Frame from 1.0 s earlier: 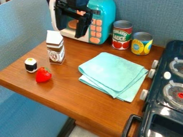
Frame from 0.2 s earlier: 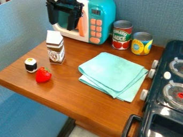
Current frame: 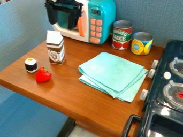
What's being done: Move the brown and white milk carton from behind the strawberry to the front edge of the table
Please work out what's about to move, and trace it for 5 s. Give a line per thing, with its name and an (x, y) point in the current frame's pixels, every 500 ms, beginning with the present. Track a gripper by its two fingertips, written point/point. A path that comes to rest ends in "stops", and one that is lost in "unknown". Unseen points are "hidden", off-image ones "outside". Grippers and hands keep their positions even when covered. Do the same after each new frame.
brown and white milk carton: (55, 48) (55, 48) (55, 48) (55, 48) (55, 48) (55, 47) (55, 47) (54, 45) (55, 41) (65, 46) (71, 65)
black robot gripper: (53, 23)/(71, 29) (47, 30)/(66, 34) (41, 29)/(59, 33) (40, 31)/(58, 34) (41, 32)/(58, 36) (43, 35)/(61, 38) (45, 38)/(62, 39) (45, 37)/(61, 38) (45, 30)/(61, 33) (54, 33)/(68, 37) (61, 52)/(76, 59)

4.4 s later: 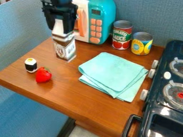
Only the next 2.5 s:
brown and white milk carton: (64, 42) (70, 62) (77, 81) (79, 89) (79, 88) (82, 88)
black robot gripper: (52, 29)/(67, 33) (60, 48)/(74, 54) (68, 67)/(82, 76) (71, 75)/(85, 85) (70, 75)/(85, 84) (71, 72)/(88, 82)

